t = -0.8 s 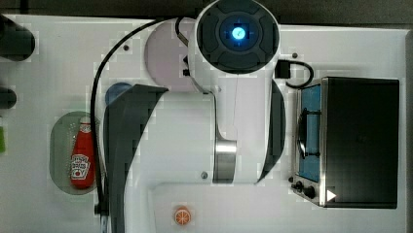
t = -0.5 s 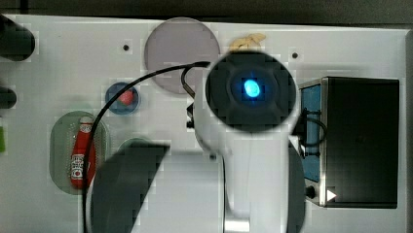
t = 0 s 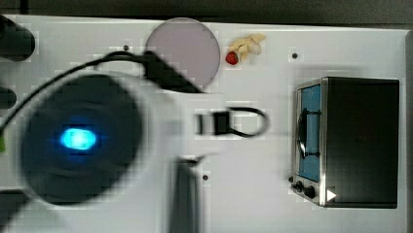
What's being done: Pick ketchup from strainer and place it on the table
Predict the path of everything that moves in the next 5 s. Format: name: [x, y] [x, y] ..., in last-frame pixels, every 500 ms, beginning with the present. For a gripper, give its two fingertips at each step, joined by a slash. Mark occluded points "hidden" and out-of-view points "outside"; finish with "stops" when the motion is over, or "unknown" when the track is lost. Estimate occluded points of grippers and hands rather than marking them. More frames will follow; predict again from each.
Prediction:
red ketchup bottle: hidden [83, 154] [83, 154] [83, 154] [83, 154] [83, 154] [81, 154] [71, 148] [58, 141] [86, 108] hidden
gripper: [191, 143]/[152, 112] [96, 153]/[55, 141] [52, 166]/[11, 165] [77, 170]/[44, 171] [95, 177]/[65, 176] [93, 167]/[65, 167] [91, 163]/[71, 162] [71, 167]/[49, 163] [44, 163]/[17, 156] [87, 127]/[61, 119] [191, 94]/[171, 78]

